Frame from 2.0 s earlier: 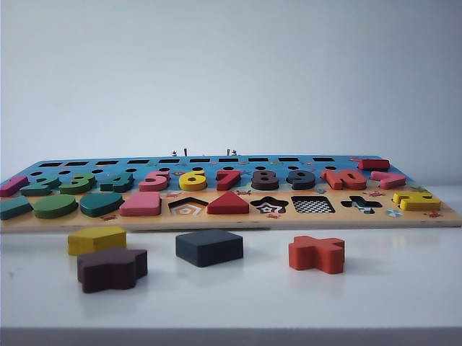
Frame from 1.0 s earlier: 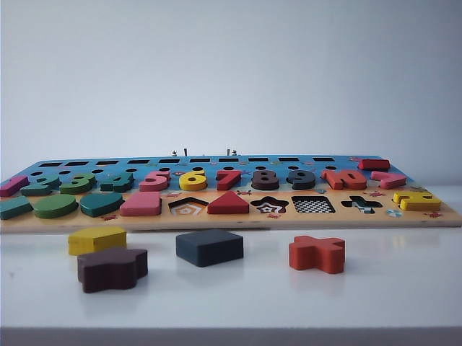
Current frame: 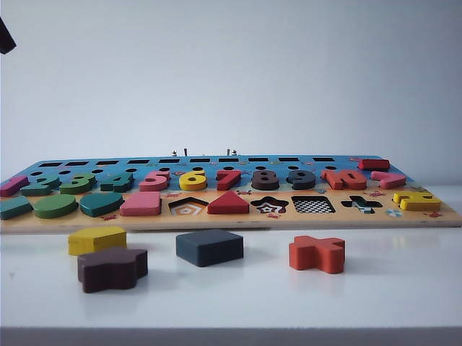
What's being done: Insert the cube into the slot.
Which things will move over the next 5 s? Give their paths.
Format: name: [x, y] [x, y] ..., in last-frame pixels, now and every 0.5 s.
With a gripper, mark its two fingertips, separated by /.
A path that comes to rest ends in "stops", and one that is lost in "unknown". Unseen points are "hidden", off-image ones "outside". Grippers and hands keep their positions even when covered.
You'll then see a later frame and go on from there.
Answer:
robot's left gripper: [61, 66]/[61, 66] [97, 29]/[97, 29] [85, 37]/[85, 37] stops
robot's right gripper: outside outside outside outside outside/[430, 14] [286, 64]/[331, 94] [213, 135]/[276, 159] [178, 204]/[259, 215] [181, 240]/[261, 236] [181, 241]/[252, 235] [186, 246]/[248, 240]

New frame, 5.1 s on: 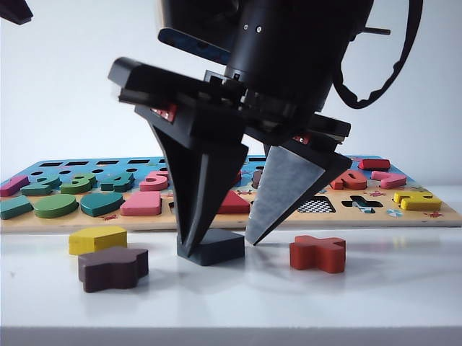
dark blue square block: [211, 247] [212, 224] [226, 173] [266, 105] [321, 107] [304, 102] [304, 131] [308, 162] [311, 171] [312, 182] [313, 188]
robot's right gripper: [186, 249]/[248, 242] [199, 249]/[239, 243] [193, 166]/[222, 163] [268, 109]/[278, 103] [321, 115]/[321, 105] [301, 103]/[299, 90] [314, 139]/[311, 125] [314, 171]/[309, 155] [314, 176]/[309, 159] [316, 192]/[310, 175] [317, 197]/[312, 179]

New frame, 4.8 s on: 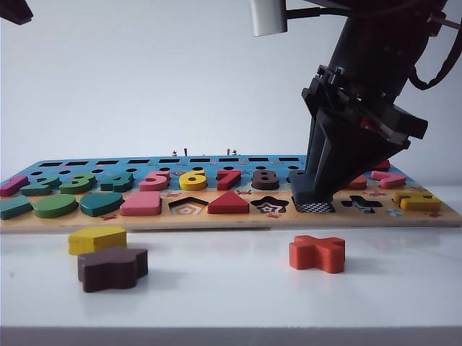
dark blue square block: [312, 189] [314, 189] [315, 191] [313, 193] [311, 195] [312, 194] [313, 193] [313, 194] [314, 200] stops
robot's right gripper: [316, 197]/[311, 180] [317, 197]/[312, 180] [317, 198]/[312, 181] [320, 202]/[314, 185] [314, 202]/[309, 185] [314, 202]/[309, 185] [317, 202]/[312, 184] [317, 202]/[312, 184] [317, 202]/[312, 182] [310, 126]/[317, 113] [307, 38]/[330, 41]

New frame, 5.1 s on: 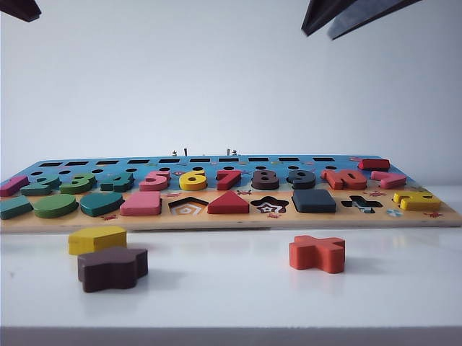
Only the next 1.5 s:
robot's left gripper: [90, 34]/[90, 34] [98, 29]/[98, 29] [103, 26]/[103, 26] [91, 44]/[91, 44]
robot's right gripper: [311, 30]/[335, 34] [408, 20]/[437, 26] outside outside

